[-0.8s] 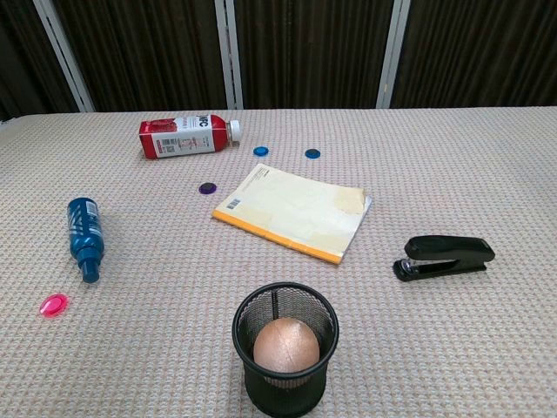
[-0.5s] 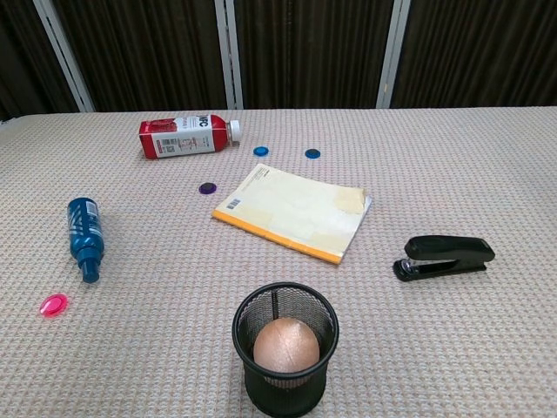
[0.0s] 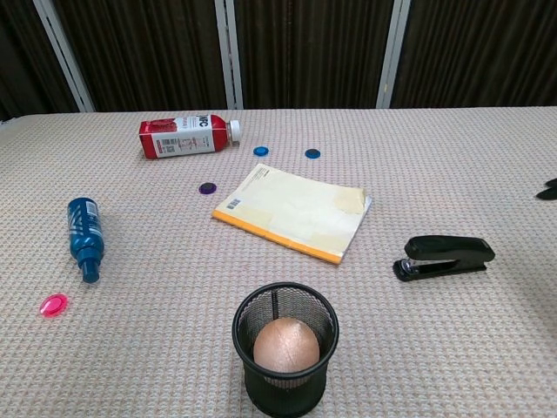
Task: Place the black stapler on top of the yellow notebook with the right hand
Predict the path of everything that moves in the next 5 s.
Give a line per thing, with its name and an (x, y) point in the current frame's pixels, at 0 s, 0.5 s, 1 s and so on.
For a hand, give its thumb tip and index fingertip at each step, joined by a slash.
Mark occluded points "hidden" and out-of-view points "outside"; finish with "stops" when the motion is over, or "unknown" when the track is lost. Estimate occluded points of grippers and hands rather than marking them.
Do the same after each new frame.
black stapler: (445, 257) (445, 257) (445, 257) (450, 266) (446, 265) (430, 257) (369, 234) (318, 215) (293, 197) (288, 200) (287, 207)
right robot hand: (555, 272)/(536, 196) (502, 285)/(460, 217) (458, 292)/(422, 237) (433, 289)/(422, 255) (423, 286)/(419, 256) (406, 279)/(402, 250) (347, 256)/(341, 228) (297, 238)/(290, 209) (273, 219)/(265, 190) (275, 215)/(252, 179) (280, 212)/(241, 167)

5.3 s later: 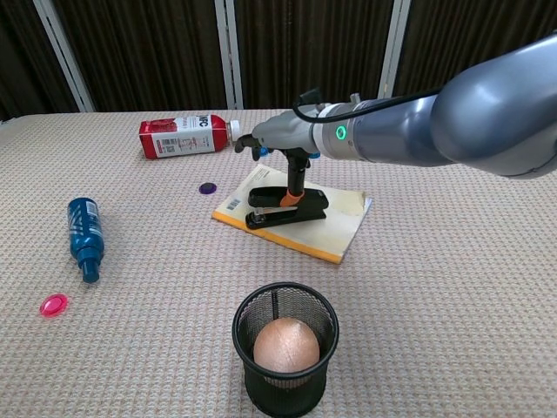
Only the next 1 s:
right robot hand: (281, 205)/(237, 152) (319, 195)/(270, 129) (529, 168)/(486, 69)

